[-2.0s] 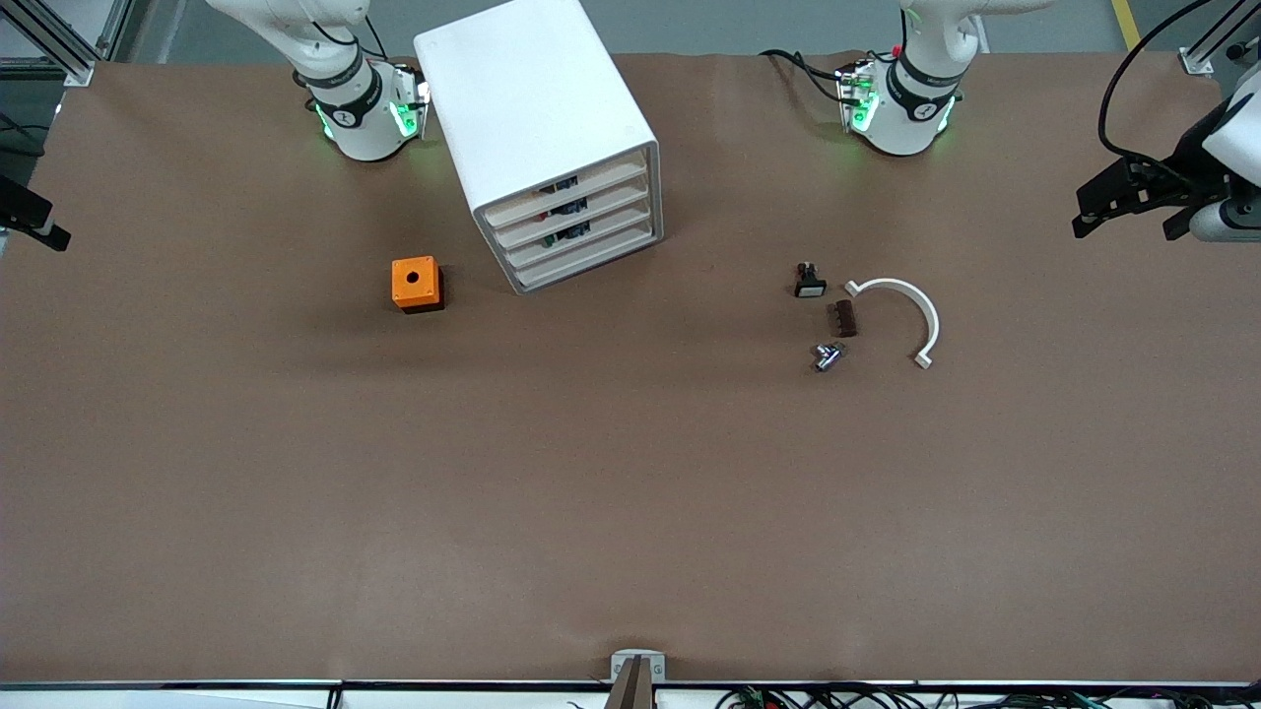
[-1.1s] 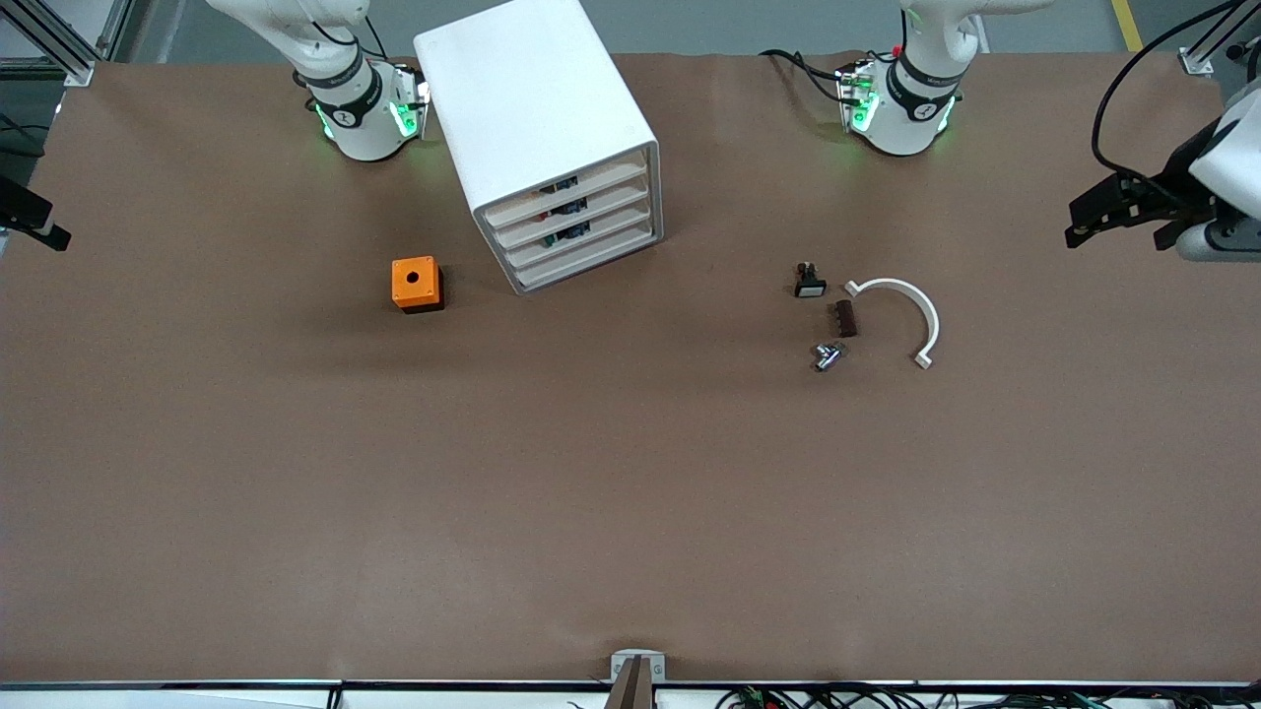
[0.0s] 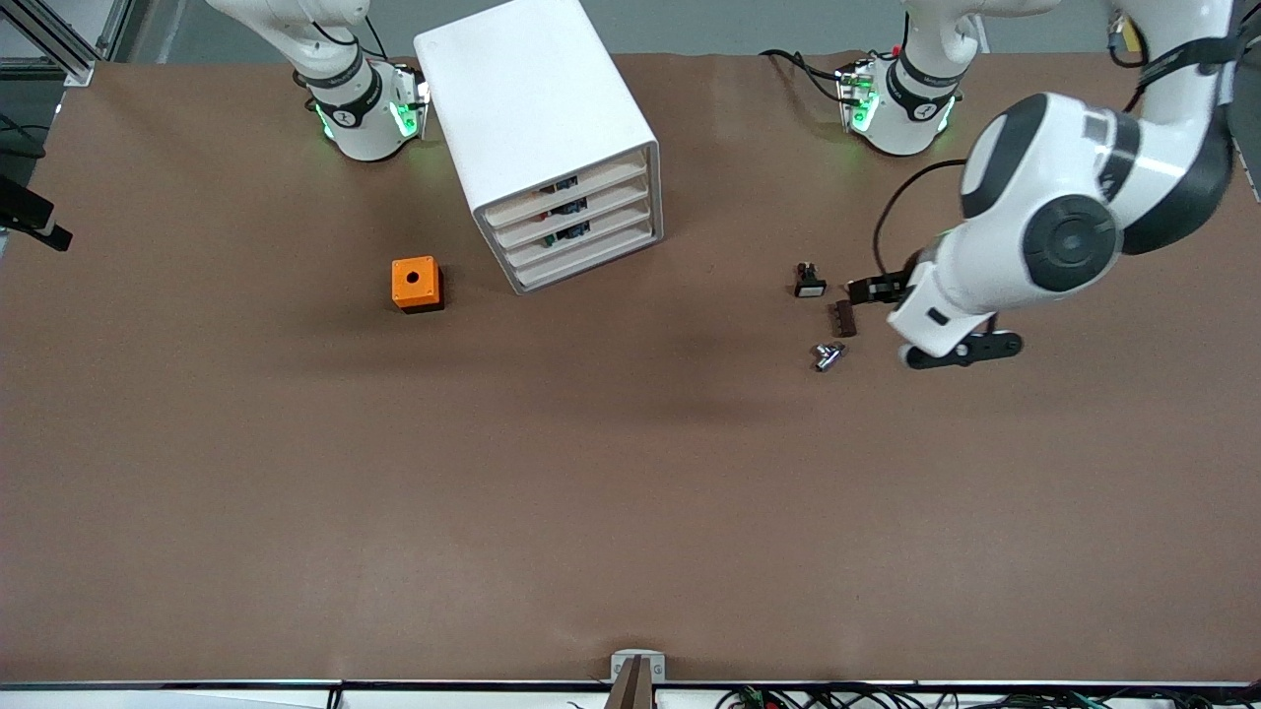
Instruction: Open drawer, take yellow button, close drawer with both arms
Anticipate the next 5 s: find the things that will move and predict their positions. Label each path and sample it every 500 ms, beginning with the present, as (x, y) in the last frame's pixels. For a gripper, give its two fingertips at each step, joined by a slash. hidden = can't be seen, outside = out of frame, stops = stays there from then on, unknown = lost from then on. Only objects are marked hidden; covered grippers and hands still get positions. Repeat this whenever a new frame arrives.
white top drawer: (538, 120) (538, 120) (538, 120) (538, 120) (538, 120) (538, 120) (538, 120) (538, 120) (540, 125) (549, 147) (566, 181)
yellow button with black and blue body: (554, 183) (554, 183) (554, 183) (554, 183) (554, 183) (554, 183) (554, 183) (554, 183) (554, 186) (561, 204) (579, 238)
robot's left gripper: (860, 295)/(925, 284) (767, 307)/(814, 268) (722, 310)/(744, 257) (680, 266)/(689, 217) (641, 227)/(643, 184) (627, 207)/(628, 182) (613, 186)/(614, 162) (609, 170)/(609, 161) (610, 168)/(609, 163) (619, 188)/(619, 182) (638, 233)/(638, 225)
robot's right gripper: outside/(66, 244) outside/(67, 243) outside/(66, 242) outside/(64, 242) outside/(59, 241) outside/(63, 241) outside/(63, 241) outside/(67, 242) outside/(71, 243) (72, 238)/(139, 255) (183, 223)/(241, 255)

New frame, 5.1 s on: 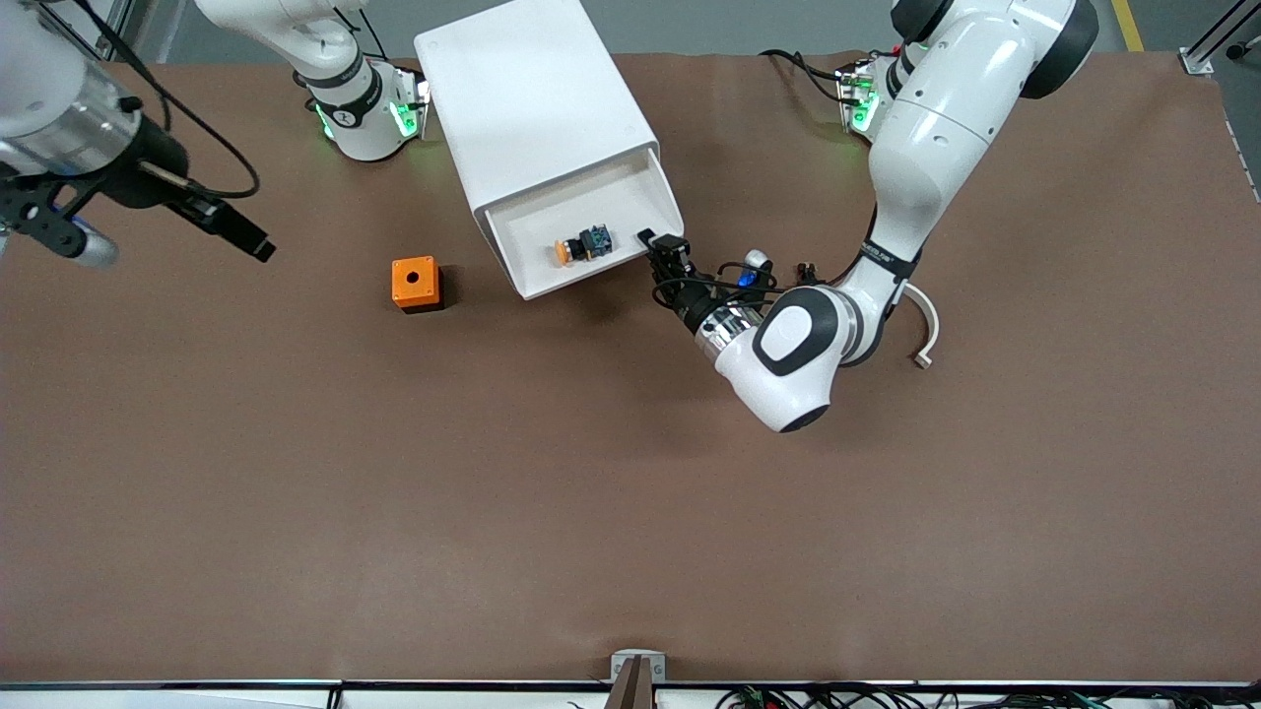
yellow button with black and blue body: (583, 246) (584, 250) (585, 254) (585, 254) (585, 254) (585, 254) (578, 256) (542, 276) (440, 315) (353, 352) (283, 382)
robot's left gripper: (641, 239)/(641, 232) (652, 256)/(652, 246) (656, 276)/(658, 246) (670, 304)/(698, 253) (710, 323)/(754, 280) (751, 342)/(804, 310) (783, 367)/(840, 338) (783, 387)/(840, 358) (768, 393)/(824, 363) (712, 353)/(767, 326) (653, 317)/(709, 294)
robot's right gripper: (211, 218)/(268, 253) (358, 204)/(404, 249) (478, 209)/(517, 258) (553, 219)/(587, 264) (571, 216)/(604, 258) (573, 224)/(604, 263) (578, 245)/(592, 263) (542, 265)/(556, 284) (444, 301)/(463, 319) (312, 347)/(335, 359) (209, 383)/(234, 389)

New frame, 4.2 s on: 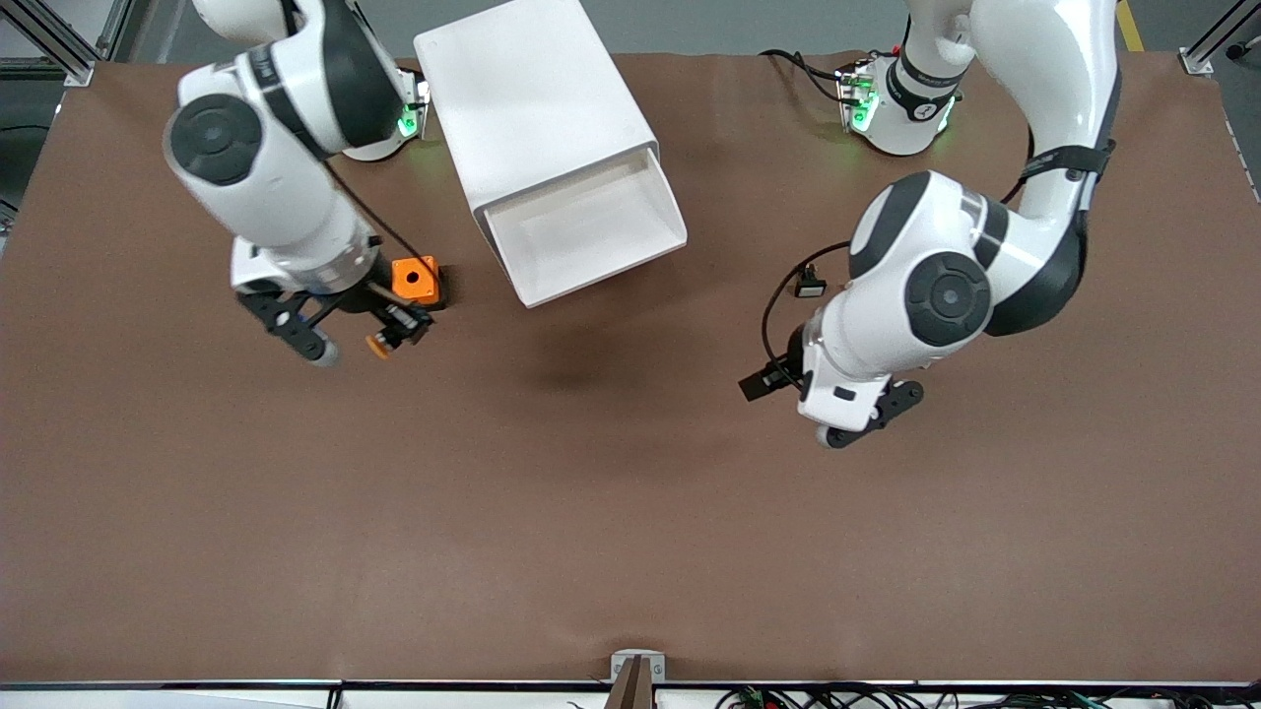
white top drawer: (573, 197) (573, 197) (573, 197) (573, 196) (564, 181) (555, 161) (546, 140) (538, 122) stops
yellow button with black and blue body: (394, 335) (324, 364) (255, 394) (190, 422) (209, 427) (227, 429) stops
robot's left gripper: (752, 385)/(806, 354) (686, 335)/(743, 310) (640, 305)/(695, 282) (615, 285)/(669, 262) (598, 271)/(651, 250) (578, 251)/(630, 230) (564, 234)/(614, 212) (556, 220)/(604, 196) (557, 220)/(605, 195) (592, 284)/(643, 254) (749, 319)/(810, 292)
robot's right gripper: (393, 321)/(414, 337) (265, 361)/(289, 370) (198, 393)/(223, 397) (184, 413)/(208, 414) (208, 420)/(230, 419) (222, 426)/(243, 424) (217, 429)/(250, 427) (177, 427)/(232, 421) (153, 401)/(213, 395) (139, 353)/(203, 350) (97, 302)/(165, 301)

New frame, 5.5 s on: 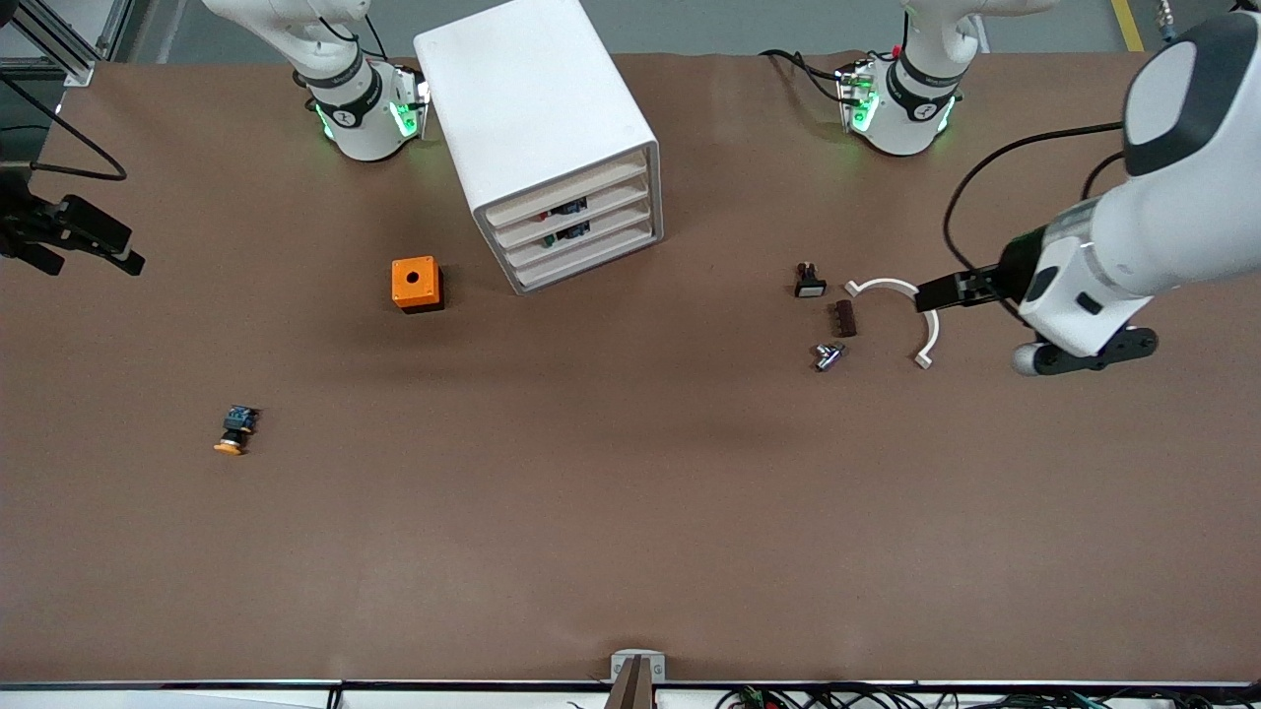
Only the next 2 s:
robot's left gripper: (920, 303)/(987, 292) (1032, 265)/(1103, 266) (1048, 276)/(1124, 277) (1073, 253)/(1154, 254) (1070, 242)/(1151, 244)

